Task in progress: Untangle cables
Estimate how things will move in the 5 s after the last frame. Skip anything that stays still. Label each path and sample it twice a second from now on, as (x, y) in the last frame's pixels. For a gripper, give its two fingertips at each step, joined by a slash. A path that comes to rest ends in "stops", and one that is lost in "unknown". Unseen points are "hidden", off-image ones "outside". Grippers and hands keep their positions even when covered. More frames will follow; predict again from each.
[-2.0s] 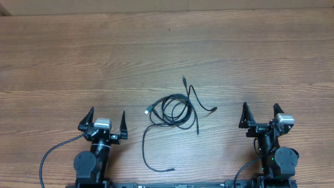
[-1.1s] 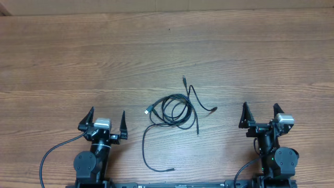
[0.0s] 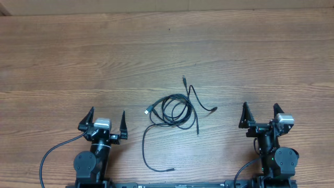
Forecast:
robot's left gripper: (95, 108)/(123, 112) (95, 108)/(123, 112) (95, 108)/(123, 112) (95, 108)/(123, 112) (95, 108)/(123, 112) (101, 107)/(129, 113) (109, 103)/(137, 115) (93, 101)/(126, 114) outside/(56, 58) outside/(121, 12) (92, 17)/(127, 34)
robot's right gripper: (246, 104)/(273, 104) (246, 104)/(273, 104) (243, 104)/(271, 102) (286, 114)/(328, 111) (315, 62)/outside (257, 34)/(289, 38) (241, 30)/(269, 36) (229, 56)/(253, 58) (207, 66)/(230, 64) (202, 74)/(226, 70) (216, 71)/(241, 67)

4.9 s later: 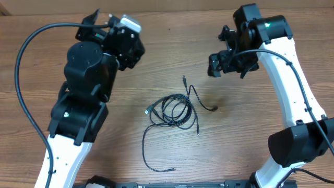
thick black cable with silver USB plug: (178, 108) (178, 108) (178, 108) (178, 108) (178, 108) (178, 107) (181, 104) (191, 90) (201, 75) (209, 65) (206, 70)
long thin black cable: (164, 129) (164, 129) (164, 129) (164, 129) (164, 129) (164, 129) (166, 127) (175, 119) (185, 110) (191, 105) (188, 110)
short thin black cable: (185, 109) (185, 109) (185, 109) (185, 109) (185, 109) (185, 109) (187, 107) (194, 99) (201, 91) (206, 85) (202, 92)
robot's left gripper: (98, 13)/(134, 32) (98, 31)/(128, 43) (118, 54)/(143, 55) (119, 71)/(144, 71) (111, 81)/(137, 79) (111, 83)/(137, 82) (114, 88)/(140, 85) (114, 87)/(140, 85) (120, 83)/(144, 79) (166, 77)/(187, 79) (174, 70)/(193, 71)
robot's right gripper: (211, 73)/(236, 69) (236, 61)/(261, 64) (234, 54)/(258, 57) (218, 69)/(239, 72) (191, 99)/(210, 95) (197, 98)/(197, 98) (194, 87)/(194, 87) (197, 24)/(197, 24) (223, 0)/(223, 0) (222, 13)/(222, 13) (220, 23)/(220, 23)

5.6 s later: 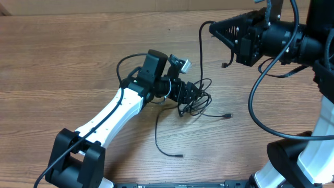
thick black cable with silver USB plug: (202, 76) (203, 74) (204, 72) (207, 72) (207, 73) (207, 72) (208, 69) (203, 56) (199, 43) (205, 48) (228, 80)
long thin black cable: (184, 117) (183, 117) (182, 113) (185, 112) (185, 112) (186, 112) (186, 112) (165, 93) (144, 75) (140, 72) (162, 94)
short thin black cable: (198, 99) (195, 98) (192, 96) (198, 97) (199, 97) (199, 97) (200, 96) (172, 78) (143, 61) (137, 60) (164, 86)
robot's left gripper: (188, 87)/(201, 93) (175, 86)/(194, 95) (161, 71)/(180, 79) (175, 80)/(191, 91) (187, 88)/(202, 103) (188, 91)/(201, 100) (196, 89)/(197, 89) (160, 59)/(161, 59) (102, 56)/(102, 56) (77, 56)/(79, 55) (58, 61)/(62, 59)
robot's right gripper: (213, 29)/(213, 29) (223, 19)/(223, 19) (241, 12)/(241, 12) (242, 15)/(242, 15) (242, 16)/(242, 16) (242, 16)/(242, 16) (243, 16)/(243, 16) (251, 21)/(251, 21) (313, 14)/(313, 14) outside outside

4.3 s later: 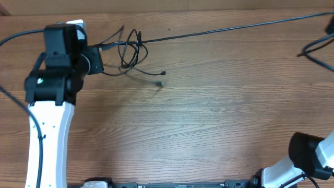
thick black cable with silver USB plug: (196, 36) (219, 67) (239, 91) (248, 84) (248, 84) (248, 84) (247, 84) (247, 83) (246, 63) (228, 40) (205, 34)
long thin black cable: (131, 64) (153, 85) (170, 102) (170, 102) (170, 102) (170, 102) (170, 102) (170, 102) (171, 85) (191, 71) (195, 67)
short thin black cable: (126, 50) (154, 76) (175, 96) (175, 96) (175, 96) (175, 96) (175, 96) (175, 96) (180, 76) (197, 60) (194, 66)
robot's left gripper: (88, 55)/(88, 55) (57, 61)/(60, 60) (52, 63)/(84, 53) (107, 59)/(135, 63) (168, 77)/(190, 89) (172, 88)/(192, 101) (183, 88)/(186, 90) (184, 89)/(185, 89) (190, 52)/(190, 52) outside outside
robot's right gripper: outside outside outside outside outside (333, 17)/(333, 17) (333, 17)/(333, 17) (333, 17)/(333, 17) (333, 18)/(333, 18) (329, 20)/(329, 20) (323, 23)/(323, 23)

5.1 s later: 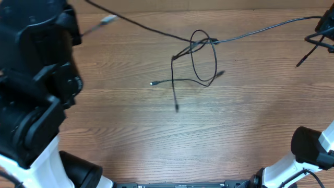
thick black cable with silver USB plug: (201, 34) (201, 46) (201, 57) (201, 69) (197, 78) (196, 81) stops
long thin black cable: (194, 66) (190, 75) (186, 75) (183, 75) (179, 70) stops
short thin black cable: (192, 68) (200, 79) (197, 75) (195, 71) (194, 69) (194, 68) (194, 68) (194, 68) (194, 67) (201, 61) (214, 53)
robot's left gripper: outside (68, 16)/(68, 16) (122, 23)/(123, 23) (137, 31)/(138, 31) (138, 29)/(138, 30) (137, 31)/(138, 31) stops
robot's right gripper: (323, 23)/(323, 23) (314, 27)/(314, 27) (287, 39)/(287, 39) (268, 44)/(288, 53) (254, 31)/(282, 39) (216, 57)/(241, 60) (210, 74)/(231, 83) (202, 72)/(219, 83) (210, 77)/(210, 77) (226, 47)/(226, 47) outside

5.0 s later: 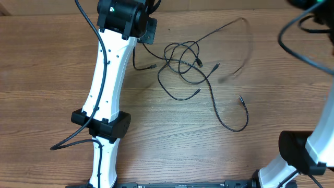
robot's right gripper: outside outside (255, 37)/(283, 47) (233, 66)/(252, 81) (211, 73)/(230, 75) (179, 51)/(198, 58) (181, 35)/(189, 52) (180, 31)/(183, 51) (177, 38)/(179, 50) (178, 44)/(179, 47) (179, 36)/(184, 52)

